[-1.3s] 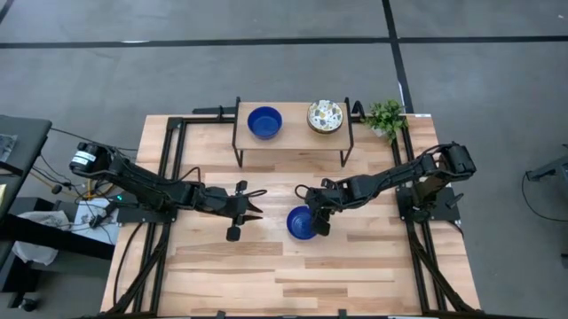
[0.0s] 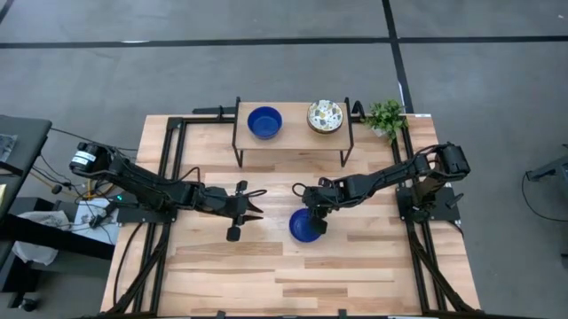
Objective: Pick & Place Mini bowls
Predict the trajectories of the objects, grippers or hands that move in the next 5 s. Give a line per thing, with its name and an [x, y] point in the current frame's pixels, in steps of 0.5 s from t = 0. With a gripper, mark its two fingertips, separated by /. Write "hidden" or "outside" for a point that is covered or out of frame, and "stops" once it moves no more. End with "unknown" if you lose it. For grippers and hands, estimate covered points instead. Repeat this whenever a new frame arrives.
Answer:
blue mini bowl: [305, 225] [297, 224] [295, 221] [296, 222] [296, 222] [295, 221] [294, 215] [276, 191] [263, 154] [268, 109] [266, 111]
robot's left gripper: [264, 214]/[263, 218] [264, 216]/[261, 224] [277, 221]/[273, 229] [285, 227]/[281, 233] [285, 228]/[282, 232] [283, 233]/[283, 233] [283, 229]/[283, 229] [270, 211]/[270, 211] [260, 170]/[260, 171] [270, 127]/[270, 127] [267, 124]/[268, 124]
robot's right gripper: [309, 210]/[309, 209] [301, 208]/[301, 208] [297, 204]/[297, 204] [299, 206]/[299, 206] [298, 207]/[298, 207] [297, 207]/[297, 207] [299, 208]/[300, 200] [309, 183]/[310, 174] [325, 187]/[326, 177] [323, 195]/[323, 184] [324, 196]/[324, 186]

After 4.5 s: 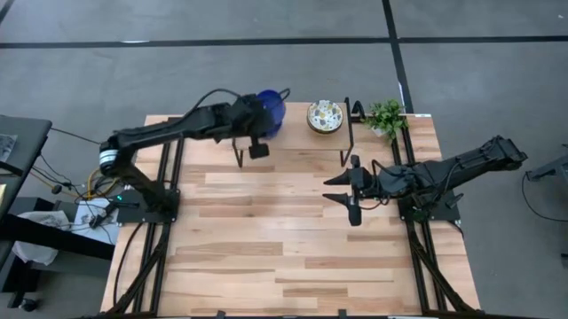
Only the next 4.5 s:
robot's left gripper: [270, 127]/[270, 127] [267, 124]/[268, 124] [264, 121]/[265, 126] [263, 121]/[264, 127] [266, 148]/[266, 154] [232, 168]/[233, 174] [224, 174]/[224, 180] [228, 180]/[228, 185] stops
robot's right gripper: [323, 195]/[323, 184] [324, 196]/[324, 186] [324, 196]/[325, 186] [324, 196]/[325, 186] [322, 204]/[321, 193] [326, 180]/[327, 170] [343, 173]/[343, 164] [356, 182]/[355, 174] stops

